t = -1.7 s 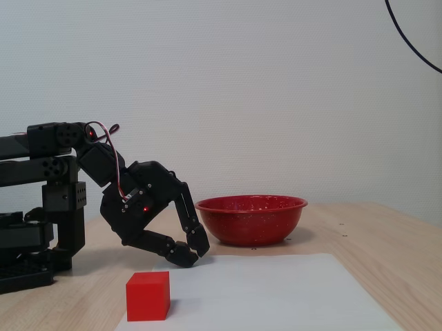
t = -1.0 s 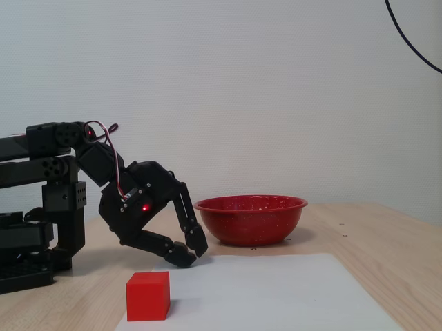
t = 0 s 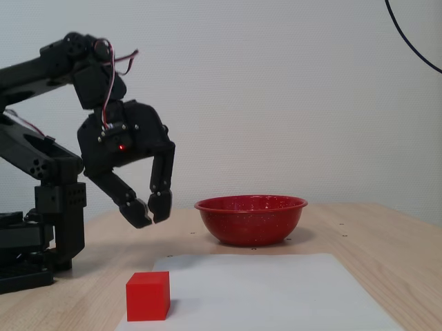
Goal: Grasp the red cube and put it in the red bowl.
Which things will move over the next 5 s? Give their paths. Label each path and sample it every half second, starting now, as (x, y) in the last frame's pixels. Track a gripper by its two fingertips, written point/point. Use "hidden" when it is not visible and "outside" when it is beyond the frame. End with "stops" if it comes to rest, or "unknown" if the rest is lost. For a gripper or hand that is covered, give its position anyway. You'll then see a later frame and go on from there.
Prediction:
black robot gripper: (146, 224)/(157, 221) (113, 237)/(155, 226) (81, 249)/(153, 231) (65, 261)/(162, 245) (75, 274)/(180, 269) (84, 291)/(190, 288) (93, 306)/(199, 304) (98, 310)/(202, 308) (102, 314)/(206, 311) (105, 315)/(207, 312) (107, 314)/(207, 312)

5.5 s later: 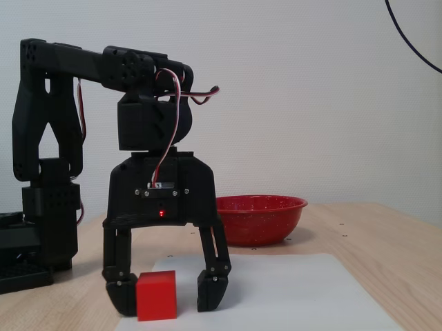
red cube: (157, 295) (161, 294) (187, 250) (217, 194) (238, 170) (243, 188) hidden hidden hidden hidden hidden
black robot gripper: (131, 314)/(202, 310) (137, 310)/(189, 309) (166, 265)/(208, 261) (200, 209)/(235, 201) (225, 185)/(254, 173) (233, 205)/(257, 190) (230, 208)/(253, 195) (231, 184)/(239, 180) (221, 186)/(230, 181) (213, 222)/(222, 214) (212, 246)/(220, 236)

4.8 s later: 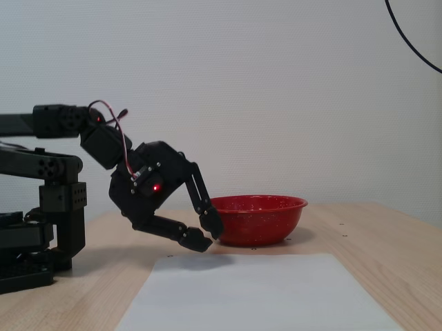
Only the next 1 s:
black robot gripper: (208, 248)/(216, 239) (218, 242)/(227, 232) (198, 263)/(208, 254)

